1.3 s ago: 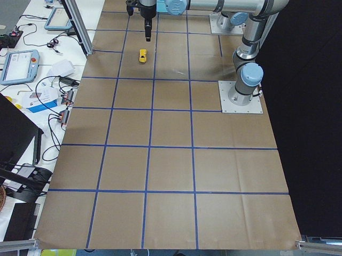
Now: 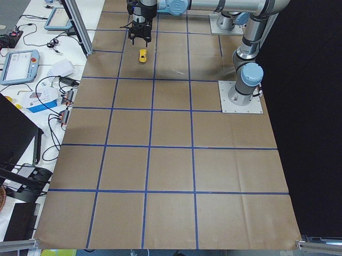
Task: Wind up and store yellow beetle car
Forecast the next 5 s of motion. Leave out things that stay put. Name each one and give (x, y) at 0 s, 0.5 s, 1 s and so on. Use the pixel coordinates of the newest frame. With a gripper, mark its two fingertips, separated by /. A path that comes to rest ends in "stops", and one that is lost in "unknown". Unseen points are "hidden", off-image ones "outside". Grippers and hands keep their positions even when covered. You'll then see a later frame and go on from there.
yellow beetle toy car: (143, 55) (143, 55) (144, 55) (144, 44) (142, 29) (142, 19) hidden hidden hidden hidden hidden
robot's right gripper: (147, 49)/(135, 47) (150, 54)/(137, 53) (151, 55)/(140, 55) (149, 55)/(143, 55) (146, 41)/(139, 41) (146, 8)/(140, 7) outside outside outside outside outside

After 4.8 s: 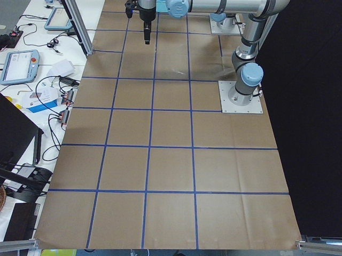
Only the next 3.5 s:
robot's right gripper: outside (165, 0)/outside (165, 2)/outside (164, 0)/outside outside outside outside outside

